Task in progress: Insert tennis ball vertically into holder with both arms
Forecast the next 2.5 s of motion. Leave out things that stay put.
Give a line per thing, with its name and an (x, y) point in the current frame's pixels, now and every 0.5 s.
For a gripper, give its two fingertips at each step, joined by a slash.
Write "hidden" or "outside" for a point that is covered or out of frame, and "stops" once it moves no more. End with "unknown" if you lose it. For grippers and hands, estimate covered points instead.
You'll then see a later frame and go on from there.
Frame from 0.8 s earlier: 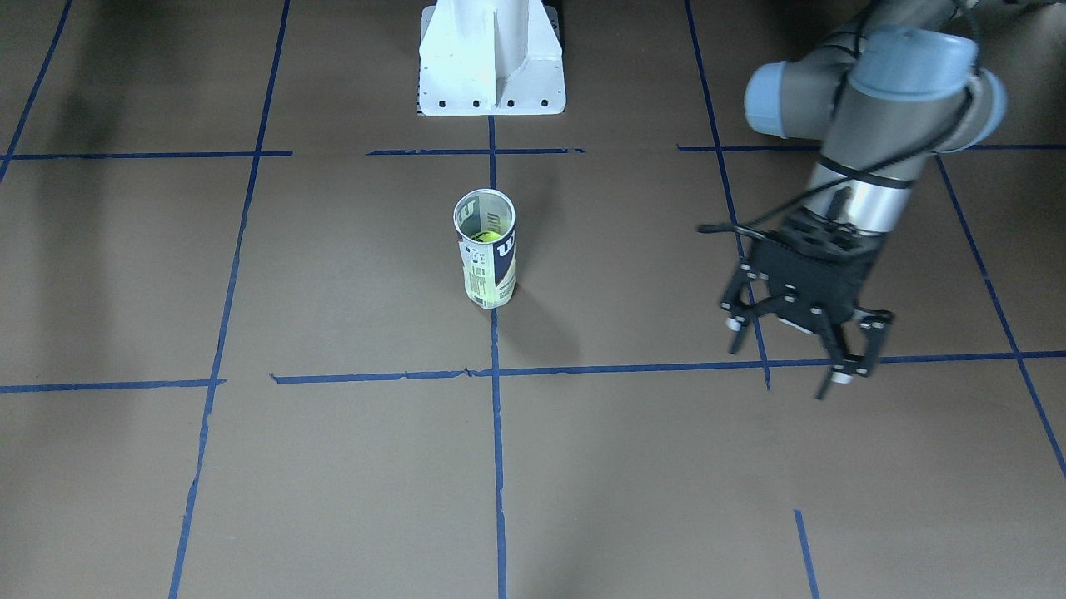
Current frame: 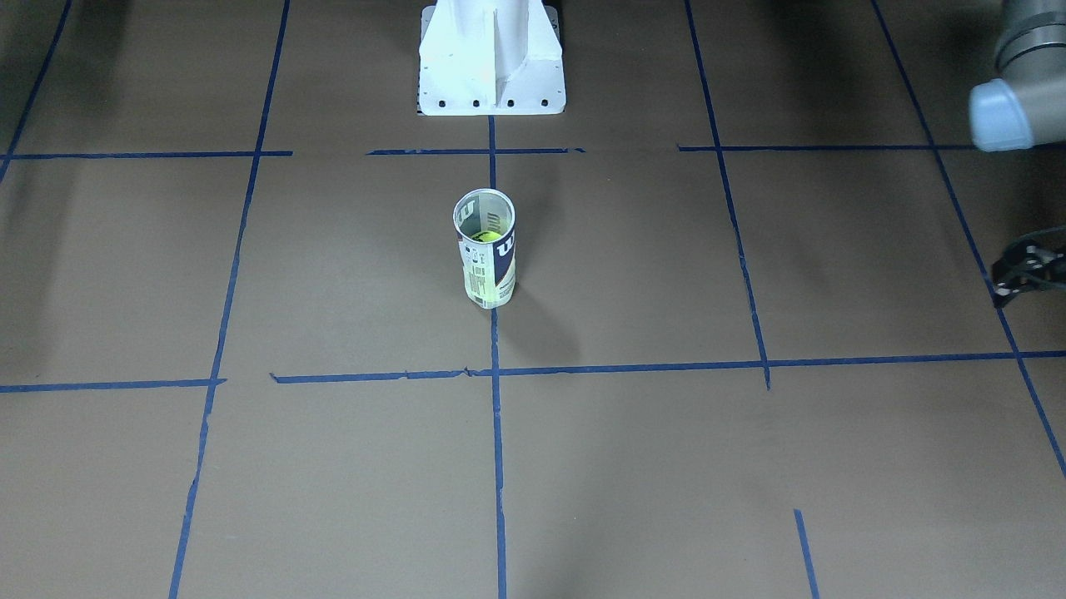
robot's left gripper: outside/(1005, 306) outside/(1055, 238) outside outside stops

